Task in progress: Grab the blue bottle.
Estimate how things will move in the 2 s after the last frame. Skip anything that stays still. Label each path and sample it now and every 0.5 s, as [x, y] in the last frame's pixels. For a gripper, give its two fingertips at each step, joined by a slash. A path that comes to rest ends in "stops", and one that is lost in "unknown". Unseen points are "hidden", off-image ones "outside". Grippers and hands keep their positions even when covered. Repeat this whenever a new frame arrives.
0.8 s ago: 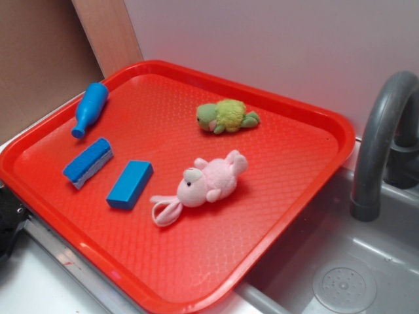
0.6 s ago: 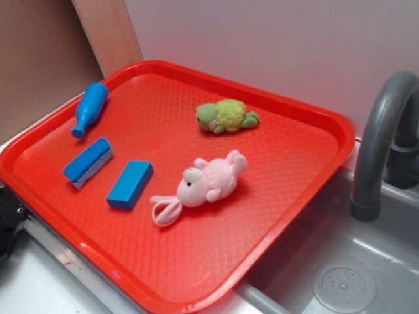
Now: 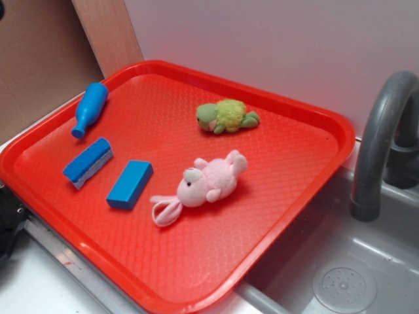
robot's right gripper: outside outside/[33, 42] [28, 88]/[69, 77] [59, 119]/[96, 112] [65, 116]/[92, 112]

